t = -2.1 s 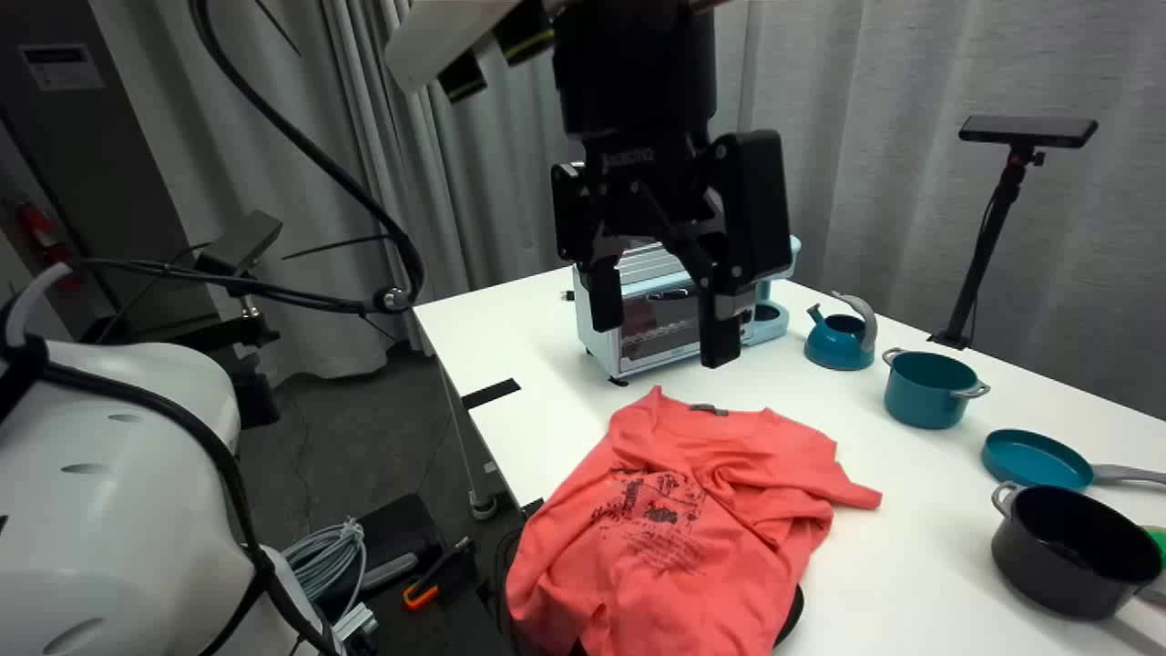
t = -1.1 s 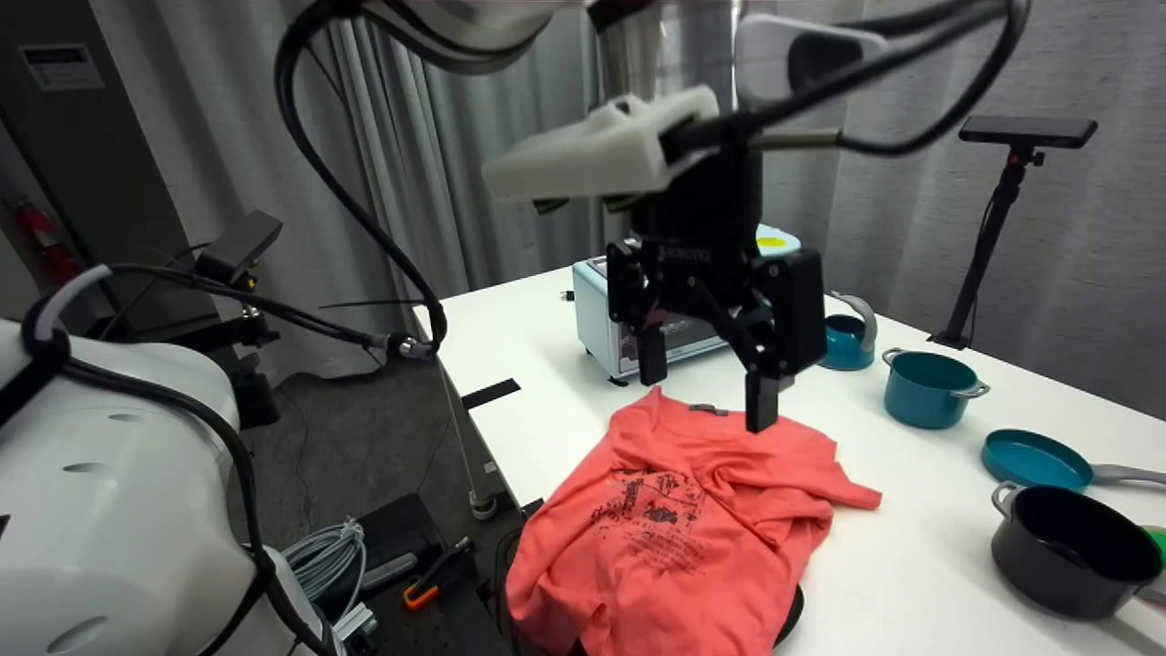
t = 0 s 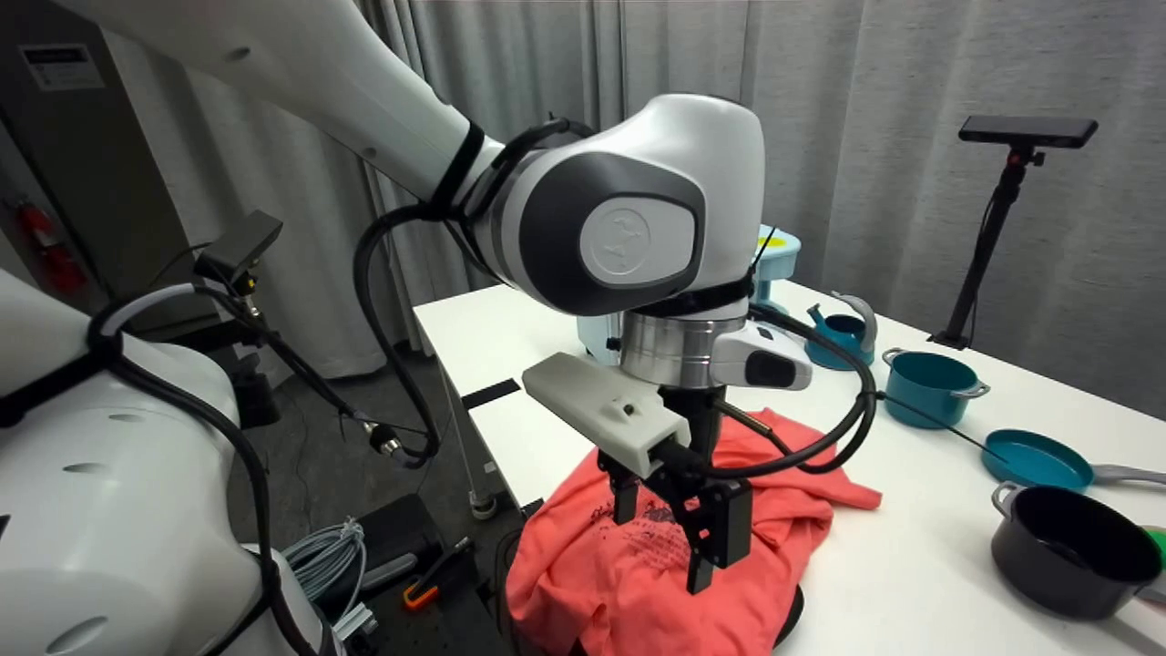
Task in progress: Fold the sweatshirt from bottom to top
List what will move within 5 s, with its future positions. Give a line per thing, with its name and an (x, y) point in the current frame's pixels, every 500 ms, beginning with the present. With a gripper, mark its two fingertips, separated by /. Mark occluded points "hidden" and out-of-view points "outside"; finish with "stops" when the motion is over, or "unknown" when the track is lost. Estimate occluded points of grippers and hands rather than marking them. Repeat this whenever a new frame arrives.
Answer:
coral red sweatshirt: (680, 530) (680, 530) (680, 530) (680, 530) (680, 530) (681, 529) (683, 515) (695, 493) (714, 478) stops
gripper: (697, 584)/(628, 524) (710, 643)/(645, 572) outside/(639, 635) outside/(654, 652) outside outside (708, 585)/(708, 585) (738, 445)/(738, 445) (759, 393)/(751, 381) (783, 409)/(754, 369) (769, 504)/(732, 446)

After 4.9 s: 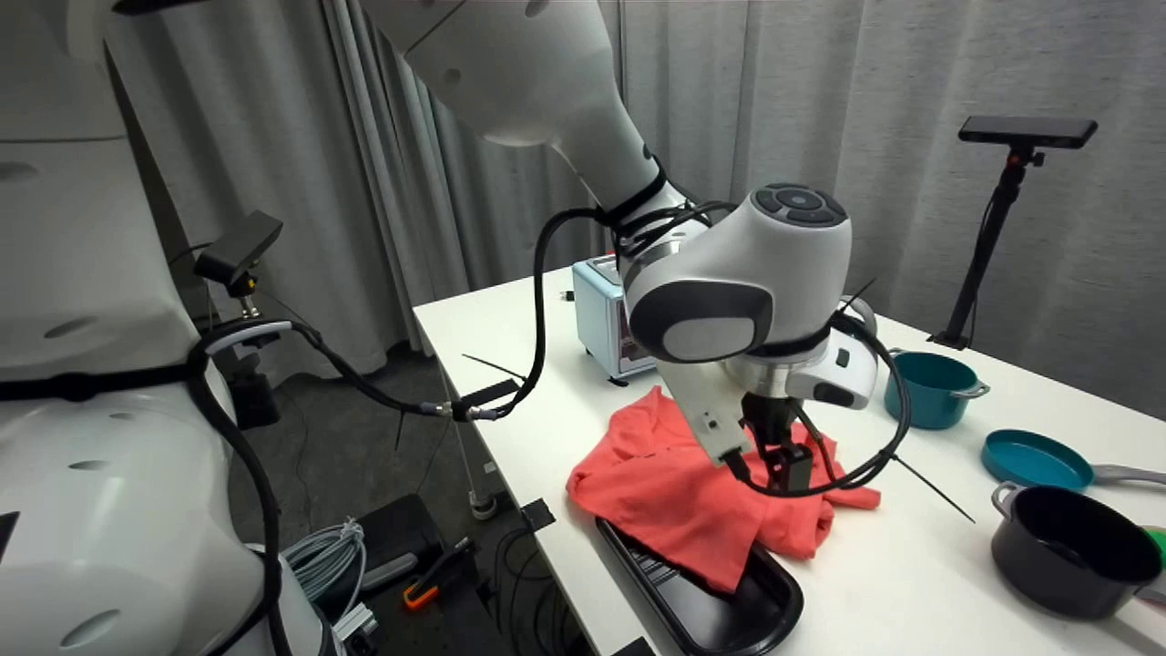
coral red sweatshirt: (714, 483) (714, 483) (714, 483) (716, 483) (719, 481) (721, 474) (717, 467) (712, 461) (707, 456) (712, 465) (712, 465)
gripper: (773, 490)/(735, 434) (738, 562)/(704, 496) (709, 596)/(678, 528) (696, 604)/(678, 562) (692, 584)/(690, 579) (714, 535)/(714, 535) (686, 410)/(686, 410) (645, 345)/(645, 345) (625, 332)/(620, 326) (647, 350)/(619, 323) (690, 381)/(643, 346)

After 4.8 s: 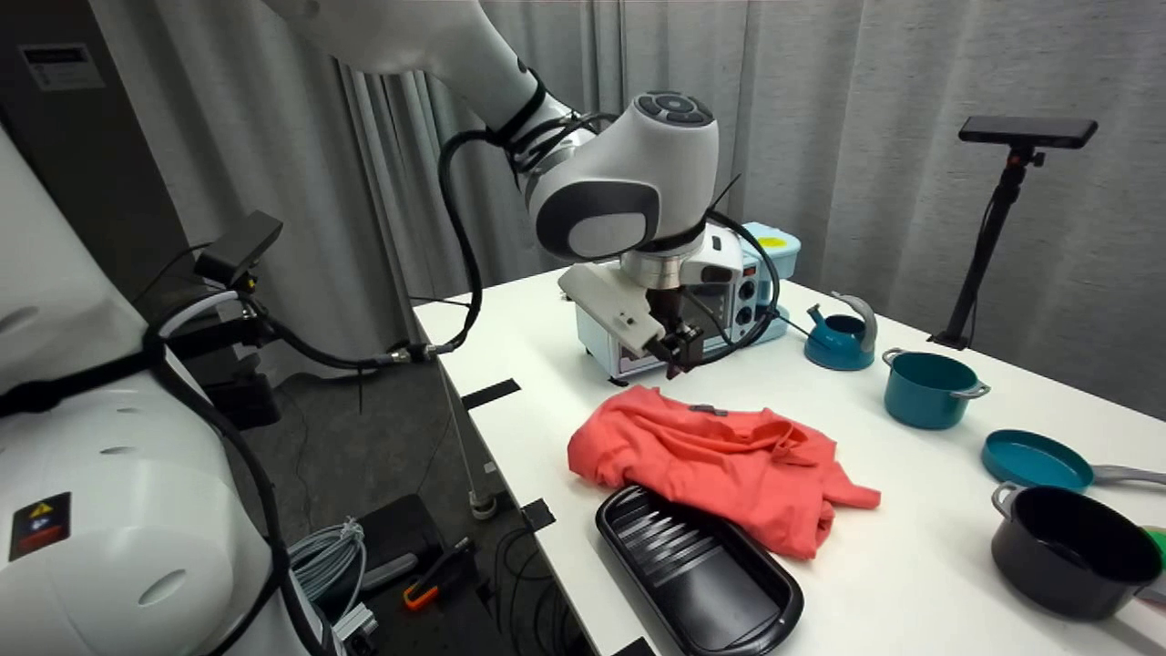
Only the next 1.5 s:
gripper: (672, 374)/(629, 337) (714, 369)/(659, 336) (716, 331)/(653, 302) (715, 331)/(653, 302)

